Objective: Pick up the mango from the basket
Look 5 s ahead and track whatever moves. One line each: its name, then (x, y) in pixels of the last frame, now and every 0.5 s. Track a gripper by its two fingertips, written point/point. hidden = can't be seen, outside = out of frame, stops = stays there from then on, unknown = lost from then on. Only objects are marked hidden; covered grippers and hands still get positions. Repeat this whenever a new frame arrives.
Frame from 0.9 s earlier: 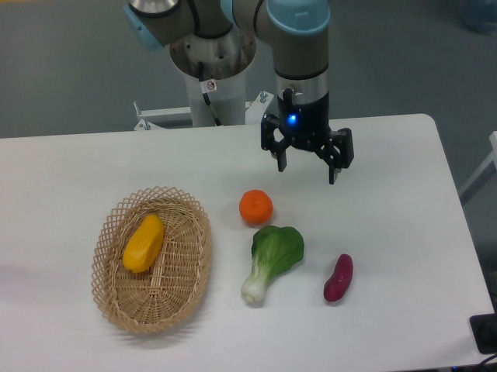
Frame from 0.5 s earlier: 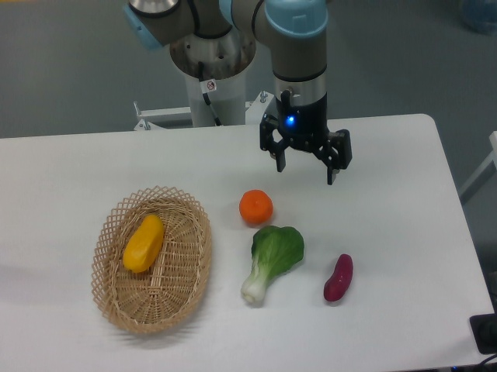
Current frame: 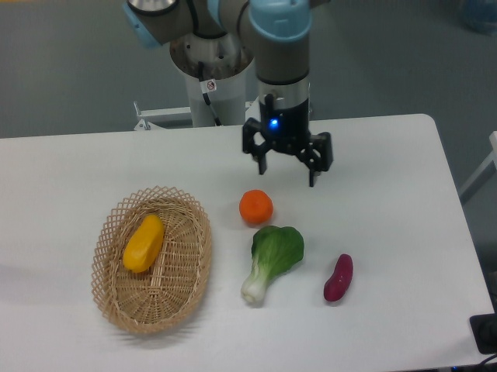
yellow mango: (144, 243) (144, 243) (144, 243) (144, 243) (144, 243) (144, 244) (145, 245) (166, 247) (226, 227) (301, 196) (356, 172)
gripper: (314, 184)/(269, 171) (249, 199)/(202, 188) (200, 225)/(156, 214) (177, 245)/(136, 233) (162, 249)/(123, 235) (158, 253)/(124, 241) (154, 253)/(137, 247) (167, 254)/(149, 249) (243, 233)/(221, 230) (326, 197)/(305, 191) (373, 175)/(352, 169)

